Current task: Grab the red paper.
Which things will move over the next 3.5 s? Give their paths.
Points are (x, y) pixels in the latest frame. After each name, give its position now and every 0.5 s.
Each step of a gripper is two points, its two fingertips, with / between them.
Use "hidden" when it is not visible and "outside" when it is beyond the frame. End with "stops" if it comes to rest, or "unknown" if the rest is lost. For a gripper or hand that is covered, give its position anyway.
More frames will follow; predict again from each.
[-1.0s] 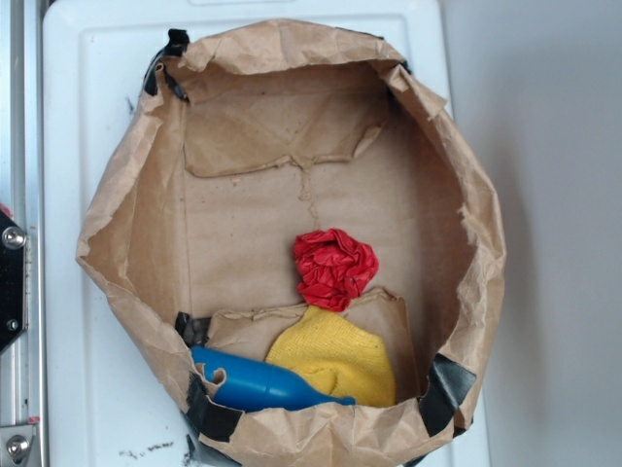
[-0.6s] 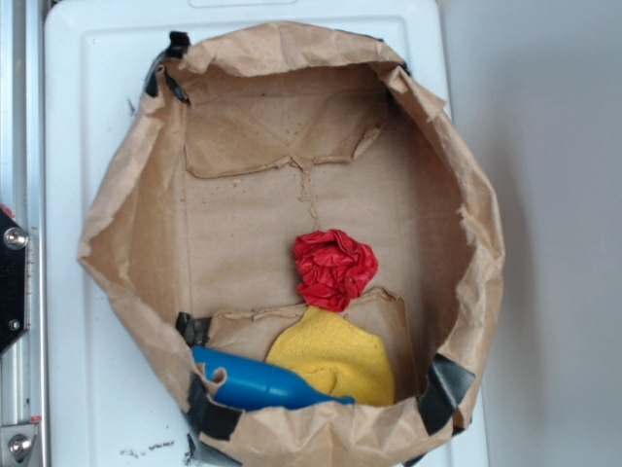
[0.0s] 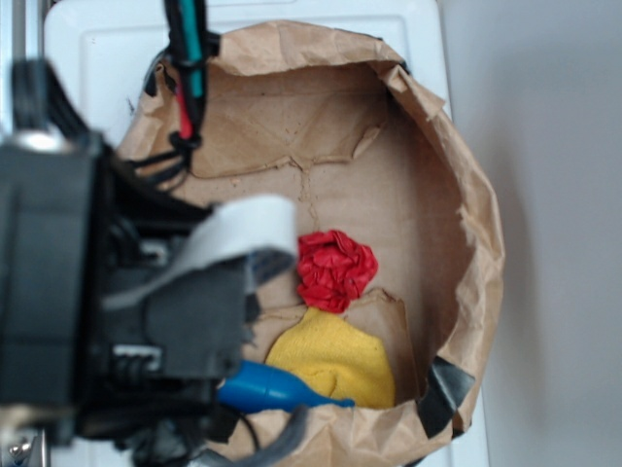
crumpled red paper: (334, 269) (334, 269) (334, 269) (334, 269) (338, 263) (348, 249) (353, 241) hidden
black robot gripper: (228, 248)/(228, 355) (293, 224)/(293, 331) (311, 219)/(311, 326) (308, 225)/(330, 323) (310, 228)/(356, 317) (321, 221)/(367, 306) (334, 223)/(366, 282) (337, 244)/(361, 287)

